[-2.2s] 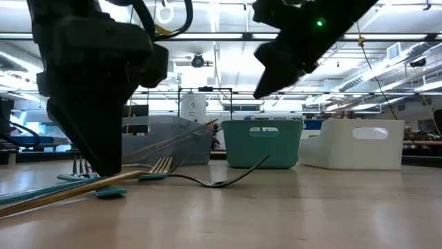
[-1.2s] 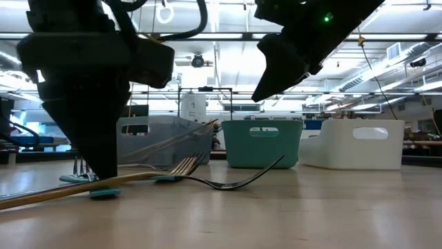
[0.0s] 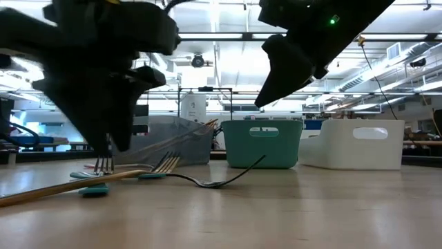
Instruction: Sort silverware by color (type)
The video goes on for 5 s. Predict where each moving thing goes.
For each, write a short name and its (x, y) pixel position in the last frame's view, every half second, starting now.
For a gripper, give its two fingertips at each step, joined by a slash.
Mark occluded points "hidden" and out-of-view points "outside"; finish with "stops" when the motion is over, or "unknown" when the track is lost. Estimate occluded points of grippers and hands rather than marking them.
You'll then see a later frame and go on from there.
teal-handled fork: (98, 179) (98, 179) (103, 180) (93, 180) (83, 180) (79, 180) (77, 180) (75, 179) (76, 174) (84, 164) (102, 146)
teal-handled fork: (168, 175) (168, 175) (169, 175) (165, 175) (162, 176) (160, 176) (158, 175) (147, 174) (148, 174) stops
teal-handled fork: (82, 182) (82, 182) (82, 182) (79, 181) (77, 181) (76, 181) (75, 181) (72, 181) (76, 181) (105, 184) (116, 185)
gold fork: (87, 183) (87, 183) (87, 183) (85, 182) (83, 181) (82, 181) (81, 181) (78, 182) (83, 181) (118, 181) (132, 181)
robot's left gripper: (125, 151)/(106, 154) (113, 159)/(84, 165) (114, 171)/(86, 178) (109, 174)/(79, 180) (93, 164)/(60, 166) (94, 172)/(59, 176) (86, 183)/(60, 187) (70, 194)/(68, 194) (88, 168)/(87, 168) (81, 155)/(80, 155) (76, 149)/(75, 148)

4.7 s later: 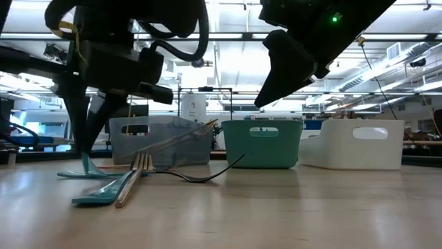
teal-handled fork: (87, 160) (111, 137) (136, 113) (162, 99) (191, 99) (222, 98) (240, 107) (247, 110) (251, 111) (253, 131) hidden
robot's left gripper: (79, 152)/(77, 152) (83, 146)/(81, 146) (128, 108)/(128, 108) (159, 102)/(158, 102) (190, 100)/(189, 100) (220, 94)/(219, 94) (238, 102)/(238, 102) (253, 105)/(253, 106) (255, 109)/(254, 109) (258, 136)/(257, 136) (256, 142)/(254, 143)
robot's right gripper: (257, 104)/(262, 102) (281, 109)/(286, 105) (304, 104)/(309, 101) (320, 92)/(326, 90) (347, 89)/(352, 89) (352, 88)/(357, 91) (356, 86)/(360, 88) (354, 83)/(358, 86) (349, 78)/(354, 82) stops

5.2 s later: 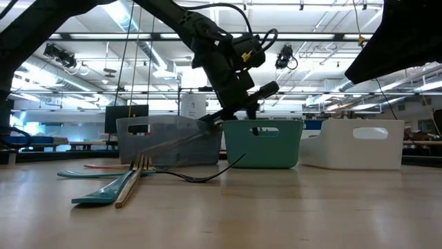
robot's left gripper: (258, 141)/(253, 144) (262, 138)/(251, 143) (260, 123)/(250, 128) (247, 104)/(237, 108) (195, 83)/(187, 84) (170, 83)/(162, 83) (132, 116)/(124, 117) (120, 136)/(113, 138) (132, 138)/(128, 139) (138, 139)/(132, 140) (138, 161)/(130, 164)
robot's right gripper: (347, 78)/(352, 81) (347, 77)/(352, 81) (347, 77)/(352, 81) (371, 82)/(373, 85) (382, 70)/(379, 71) (325, 89)/(320, 89) (262, 80)/(263, 82) (235, 73)/(238, 74) (235, 85)/(239, 86) (241, 90)/(244, 90) (239, 87)/(242, 88)

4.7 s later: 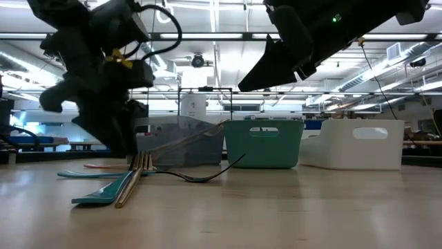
red-handled fork: (135, 165) (135, 165) (135, 165) (135, 165) (136, 165) (134, 159) (152, 139) (177, 115) (209, 82) (232, 58) (245, 41)
translucent gray bin: (173, 141) (178, 142) (180, 142) stops
robot's left gripper: (135, 154)/(125, 156) (139, 162)/(131, 166) (140, 162)/(132, 165) (136, 170)/(128, 174) (132, 176)/(130, 177) (135, 164)/(134, 164) (156, 142)/(155, 142) (179, 117)/(178, 117) (206, 87)/(206, 87) (238, 59)/(237, 59) (251, 38)/(251, 38)
robot's right gripper: (240, 89)/(243, 89) (239, 87)/(242, 88) (251, 65)/(253, 67) (267, 31)/(270, 34) (266, 31)/(268, 34) (267, 33)/(270, 36) (273, 46)/(276, 49) (290, 59)/(293, 63) (319, 65)/(321, 69) (336, 54)/(338, 60) (336, 43)/(338, 50)

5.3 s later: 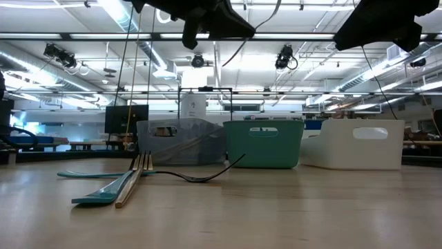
red-handled fork: (253, 31) (255, 29) (255, 29) (256, 23) (257, 12) (257, 0) (258, 0) (266, 13) (274, 24) (276, 8) (272, 2)
robot's left gripper: (254, 32)/(254, 33) (255, 30)/(254, 31) (255, 30)/(254, 31) (256, 28)/(255, 28) (260, 10)/(260, 11) outside outside (265, 11)/(265, 12) (273, 32)/(273, 33) (278, 6)/(278, 6) outside
robot's right gripper: (335, 43)/(337, 49) (332, 41)/(334, 47) (330, 39)/(333, 45) (331, 39)/(333, 45) (331, 39)/(333, 45) (331, 39)/(333, 45) (331, 38)/(333, 44) (332, 38)/(334, 44) (333, 31)/(334, 37) (318, 16)/(322, 18) (314, 11)/(322, 16)

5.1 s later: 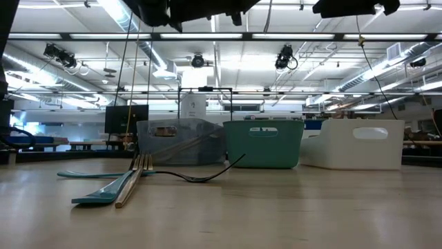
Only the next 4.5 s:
red-handled fork: (271, 1) (262, 1) (252, 1) stops
robot's left gripper: outside outside outside outside outside outside outside outside (249, 2)/outside (248, 1)/outside
robot's right gripper: (314, 10)/(322, 15) (285, 16)/(294, 20) (257, 8)/(264, 14) (248, 4)/(255, 10) (240, 1)/(245, 8) (241, 4)/(244, 6) stops

